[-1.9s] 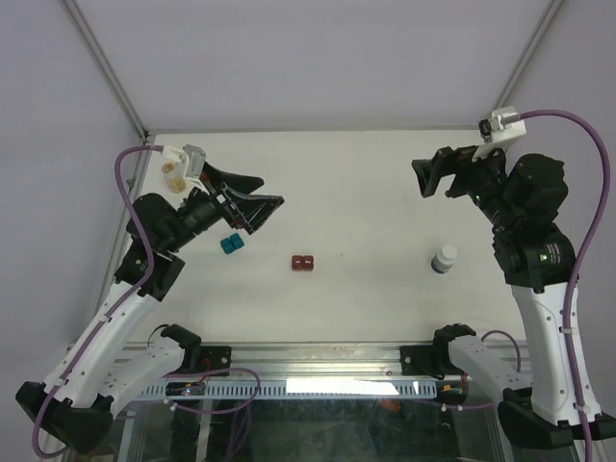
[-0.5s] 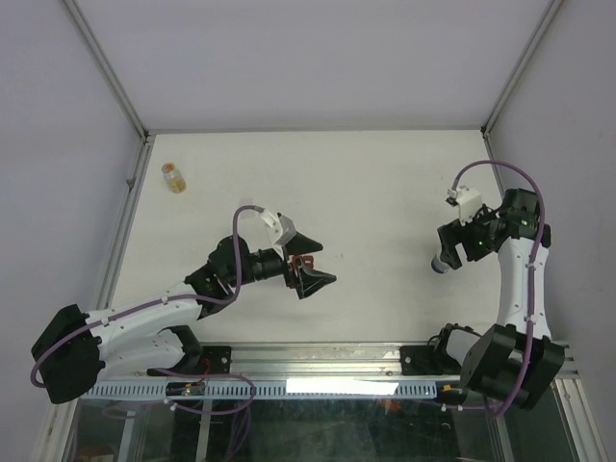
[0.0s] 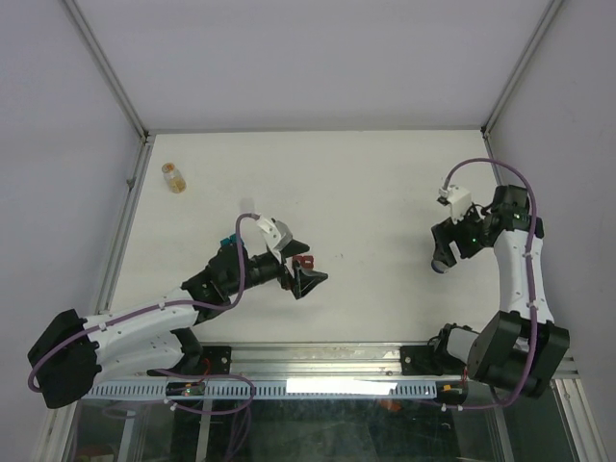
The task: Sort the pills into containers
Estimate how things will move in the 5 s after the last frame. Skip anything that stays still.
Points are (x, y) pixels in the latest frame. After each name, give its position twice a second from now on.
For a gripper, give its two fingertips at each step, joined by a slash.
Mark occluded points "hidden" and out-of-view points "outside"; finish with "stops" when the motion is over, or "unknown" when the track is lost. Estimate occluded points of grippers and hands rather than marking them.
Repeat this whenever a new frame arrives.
red pill box: (302, 263) (302, 263) (302, 263) (302, 263) (311, 259) (333, 251) (335, 256) stops
robot's left gripper: (309, 248)/(327, 275) (279, 255)/(301, 266) (258, 258)/(273, 255) (257, 262)/(272, 258) (271, 266)/(287, 263) (305, 257)/(310, 255) (323, 253)/(329, 252) (325, 261)/(332, 260) stops
robot's right gripper: (434, 256)/(455, 240) (355, 274)/(349, 245) (310, 274)/(304, 249) (306, 273)/(304, 257) (313, 267)/(312, 254) (336, 262)/(334, 247) (338, 266)/(335, 251) (338, 267)/(336, 253) (336, 269)/(333, 255) (335, 268)/(333, 253) (342, 259)/(342, 240)

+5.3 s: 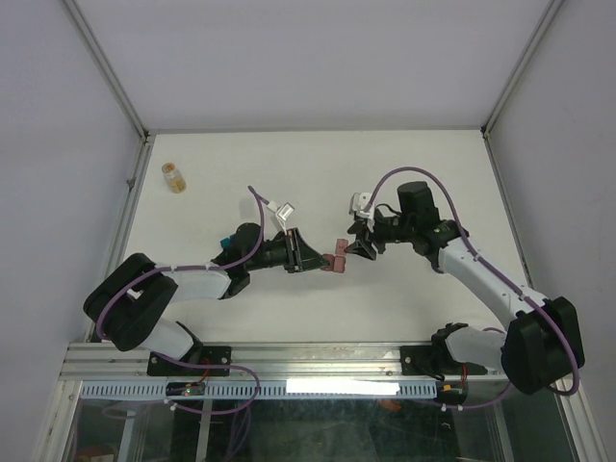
white pill bottle: (443, 261) (443, 261) (443, 261) (443, 261) (443, 261) (443, 261) (443, 261) (443, 261) (440, 260) (430, 258) (389, 261)
white bottle cap: hidden hidden (448, 253) (448, 253) (448, 253) (448, 253) (448, 253) hidden hidden hidden (375, 257)
robot's left gripper: (328, 263)/(330, 263) (328, 270)/(330, 269) (333, 259)/(336, 258) (310, 248)/(324, 246) (285, 224)/(308, 233) (285, 231)/(302, 248) (285, 236)/(301, 254) (286, 237)/(301, 255) (286, 238)/(301, 255) (289, 239)/(303, 258) (320, 255)/(334, 287)
robot's right gripper: (344, 249)/(347, 232) (344, 244)/(349, 225) (357, 236)/(364, 215) (357, 238)/(364, 217) (377, 231)/(387, 212) (425, 236)/(447, 221) (438, 250)/(456, 241) (441, 256)/(454, 249) (442, 255)/(453, 250) (432, 252)/(442, 245) (392, 250)/(398, 241)

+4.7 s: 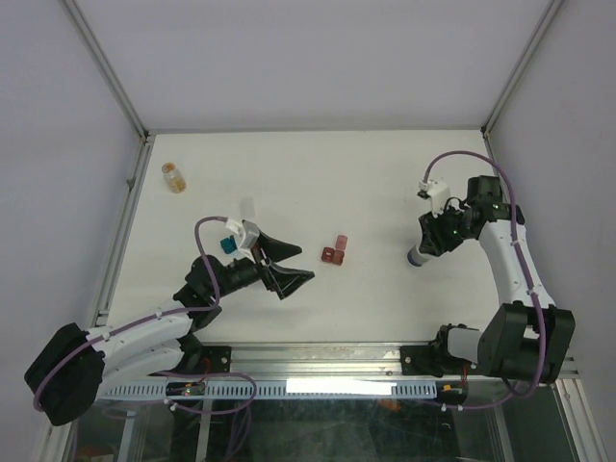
white pill bottle: (420, 255) (368, 265) (353, 273) (351, 273) (347, 277) (341, 283) (335, 284) stops
white bottle cap: hidden (375, 257) (361, 265) (360, 265) (357, 270) (352, 276) (344, 277) stops
robot's left gripper: (301, 248)/(314, 272) (330, 256)/(347, 290) (344, 252)/(363, 283) (353, 257)/(363, 272) (353, 268)/(360, 285) (346, 274)/(351, 292) (342, 271)/(348, 288) (342, 272)/(349, 288) (344, 276)/(350, 293) stops
robot's right gripper: (421, 249)/(430, 242) (374, 259)/(377, 249) (358, 264)/(360, 254) (356, 266)/(358, 255) (357, 278)/(354, 265) (358, 290)/(351, 262) (350, 279)/(354, 259) (343, 278)/(348, 266) (349, 280)/(348, 274) (355, 290)/(346, 264) (349, 284)/(354, 258)

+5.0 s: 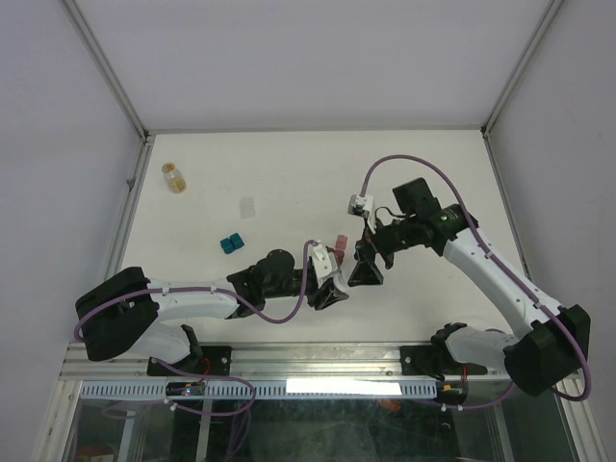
robot's right gripper: (348, 283)/(354, 258) (344, 285)/(351, 266) (344, 282)/(348, 271) (346, 284)/(346, 274) (350, 289)/(343, 267) (348, 285)/(350, 257) (341, 287)/(348, 267) (341, 286)/(347, 270) (345, 283)/(346, 279) (347, 287)/(343, 276) (347, 285)/(340, 274)

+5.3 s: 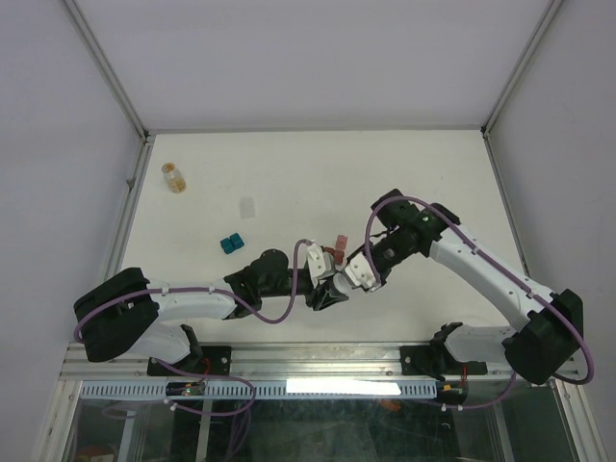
robot's right gripper: (350, 285)/(342, 274) (352, 293)/(335, 264) (350, 290)/(347, 258) (339, 287)/(346, 264) (340, 281)/(342, 273) (347, 286)/(343, 273) (356, 281)/(348, 270) (394, 236)/(399, 227) (396, 235)/(410, 222) (370, 269)/(363, 230) (348, 291)/(335, 267)

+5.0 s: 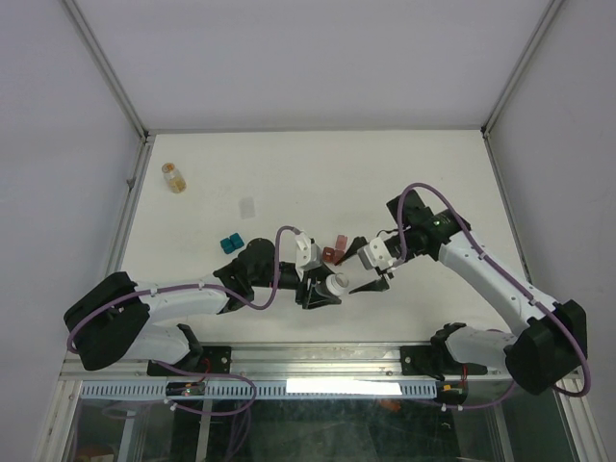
white pill bottle: (333, 286) (332, 286) (332, 285) (332, 283) (324, 271) (305, 245) (299, 216) (303, 215) (302, 233) (301, 251) (300, 262)
robot's left gripper: (341, 282)/(341, 299) (340, 281)/(341, 299) (340, 282)/(341, 299) (338, 279)/(341, 301) (340, 278)/(342, 295) (331, 273)/(334, 289) (311, 203)/(316, 223) (316, 204)/(322, 221) (313, 251)/(318, 268) (307, 259)/(313, 275) (305, 259)/(311, 275)
robot's right gripper: (348, 291)/(335, 266) (341, 290)/(333, 275) (341, 289)/(334, 277) (342, 284)/(337, 271) (342, 284)/(336, 271) (359, 272)/(351, 235) (375, 230)/(385, 200) (378, 225)/(390, 198) (359, 243)/(368, 228) (352, 251)/(353, 251) (343, 249)/(343, 249)

